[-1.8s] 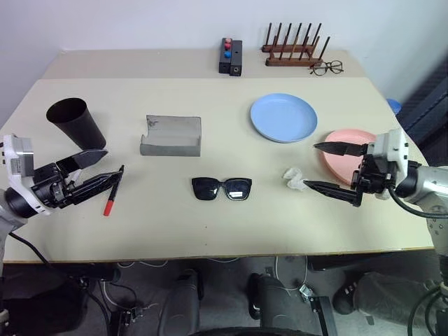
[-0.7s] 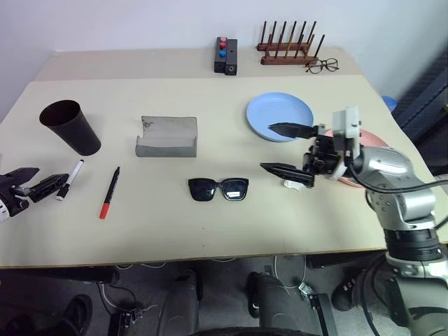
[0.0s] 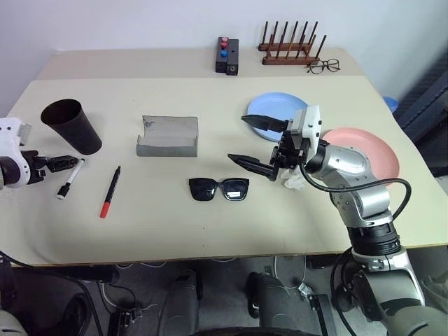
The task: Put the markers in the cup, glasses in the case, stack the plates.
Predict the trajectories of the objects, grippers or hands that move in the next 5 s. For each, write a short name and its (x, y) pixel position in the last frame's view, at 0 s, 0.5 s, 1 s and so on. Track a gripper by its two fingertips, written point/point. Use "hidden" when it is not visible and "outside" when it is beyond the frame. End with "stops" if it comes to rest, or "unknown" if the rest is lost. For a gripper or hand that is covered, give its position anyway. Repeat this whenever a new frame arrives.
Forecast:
white marker with black cap: (71, 178) (71, 178) (69, 181) (64, 190) (90, 132) (11, 28) (16, 64) (29, 78) (58, 98) hidden (74, 129)
left gripper: (68, 161)/(78, 160) (64, 175)/(74, 176) (66, 184)/(72, 183) (60, 198)/(64, 197) (87, 144)/(92, 146) (14, 31)/(19, 29) (22, 72)/(28, 71) (35, 89)/(41, 88) (35, 95)/(58, 93) (57, 85)/(88, 81) (94, 131)/(120, 127)
right gripper: (241, 118)/(227, 155) (249, 118)/(234, 153) (250, 117)/(235, 153) (252, 116)/(236, 151) (251, 113)/(236, 148) (250, 108)/(234, 145) (253, 92)/(237, 133) stops

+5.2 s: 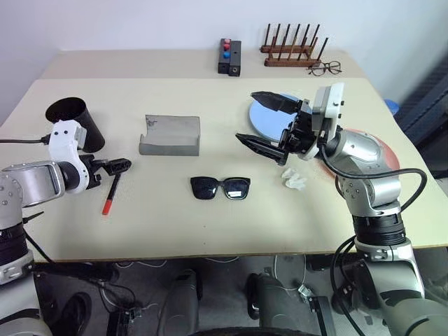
black marker with red cap: (111, 191) (131, 190) (152, 189) (168, 187) (176, 187) stops
left gripper: (106, 167)/(132, 163) (110, 179)/(136, 176) (114, 185)/(141, 182) (122, 171)/(148, 171) (139, 159)/(164, 160) (143, 166)/(168, 168) (150, 174)/(174, 175) (157, 181)/(180, 181) (171, 188)/(181, 188) (160, 181)/(184, 180) (162, 179)/(187, 177)
right gripper: (251, 94)/(235, 134) (250, 99)/(234, 138) (251, 102)/(234, 140) stops

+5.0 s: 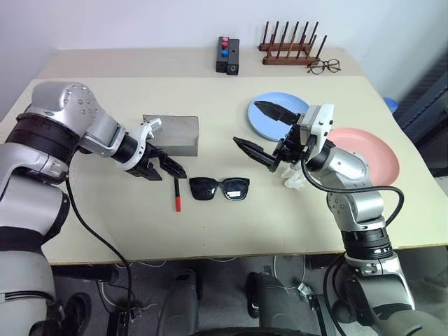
black marker with red cap: (176, 187) (176, 187) (176, 187) (176, 187) (176, 187) (176, 187) (176, 187) (176, 187) (176, 187) (172, 188) (160, 190)
left gripper: (162, 179)/(187, 177) (154, 164)/(179, 164) (154, 148)/(178, 144) (162, 152)/(183, 140) (164, 148)/(182, 134) (166, 143)/(180, 128) (179, 163)/(192, 149) (167, 171)/(183, 156) (168, 165)/(182, 148) (179, 171)/(194, 155) (155, 178)/(173, 165)

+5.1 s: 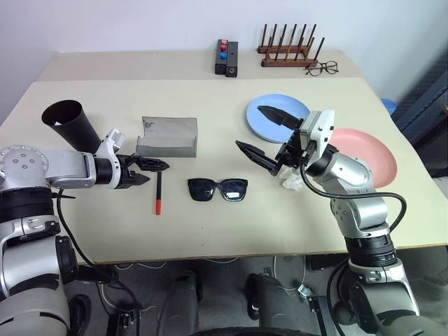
black marker with red cap: (158, 190) (158, 190) (158, 190) (158, 190) (158, 190) (159, 190) (159, 187) (150, 159) (114, 105) (48, 67) hidden
left gripper: (150, 179)/(169, 167) (124, 163)/(147, 153) (136, 171)/(162, 170) (139, 171)/(165, 171) (148, 181)/(172, 181) (154, 187)/(170, 187) (157, 187)/(163, 187) (148, 162)/(154, 161) (113, 112)/(119, 111) (49, 74)/(55, 72) (61, 77)/(70, 81)
right gripper: (257, 107)/(235, 141) (254, 110)/(233, 144) (253, 109)/(232, 142) (251, 113)/(231, 146) (249, 118)/(231, 151) (248, 118)/(230, 152) (248, 118)/(229, 151) (253, 120)/(237, 152) (259, 119)/(247, 152) (256, 109)/(244, 143) (263, 110)/(250, 143)

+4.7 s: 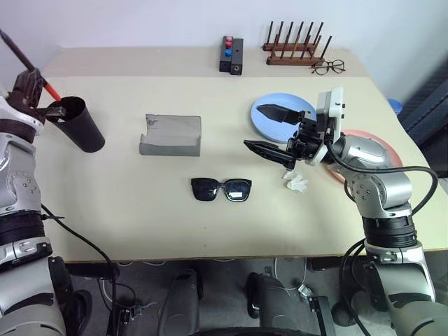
white marker with black cap: (74, 129) hidden hidden hidden hidden hidden hidden hidden (78, 124) (86, 121) (86, 121)
grey glasses case: (169, 136) (169, 136) (169, 136) (169, 137) (166, 141) (162, 145) (146, 157) (155, 174) (165, 190) (168, 189) (168, 189)
black sunglasses: (220, 189) (220, 189) (220, 189) (220, 189) (220, 189) (220, 189) (221, 189) (224, 189) (227, 188) (232, 188) (232, 188)
left gripper: (31, 71)/(37, 69) (81, 81)/(91, 89) (131, 92)/(146, 110) (171, 117)/(184, 139) (168, 132)/(178, 148) (165, 147)/(171, 157) (148, 173)/(151, 180) (160, 188)/(161, 197) (173, 203)/(171, 214) (193, 163)/(188, 195) (225, 173)/(217, 200)
right gripper: (256, 107)/(244, 141) (267, 111)/(254, 145) (277, 116)/(265, 148) (286, 118)/(273, 149) (290, 120)/(276, 151) (294, 122)/(278, 153) (295, 128)/(279, 159) (293, 137)/(280, 169) (291, 146)/(281, 179) (290, 141)/(279, 175) (294, 147)/(281, 180)

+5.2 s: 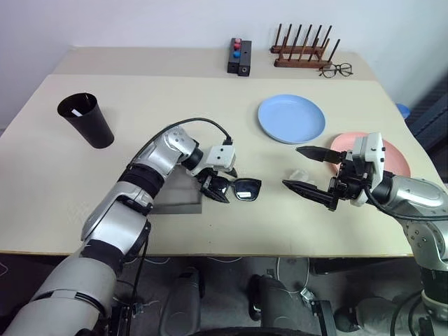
grey glasses case: (168, 189) (168, 189) (165, 190) (165, 190) (165, 190) (164, 190) (163, 190) (163, 189) (161, 184) stops
black sunglasses: (232, 188) (234, 186) (222, 141) (184, 159) (148, 182) (155, 190) (168, 186) (169, 184) (166, 182) stops
left gripper: (237, 176)/(229, 202) (239, 180)/(237, 186) (225, 139)/(225, 146) (187, 153)/(190, 161) (152, 172)/(156, 181) (158, 181)/(162, 188) (171, 178)/(175, 184) (171, 174)/(174, 181) (164, 165)/(167, 177) (157, 155)/(161, 171) (135, 159)/(138, 173)
right gripper: (295, 149)/(282, 181) (300, 144)/(283, 175) (300, 140)/(283, 171) (298, 140)/(282, 170) (296, 141)/(280, 171) (296, 140)/(280, 170) (297, 141)/(280, 171) (297, 141)/(280, 171) (296, 140)/(279, 170) (295, 139)/(278, 170) (292, 140)/(276, 170)

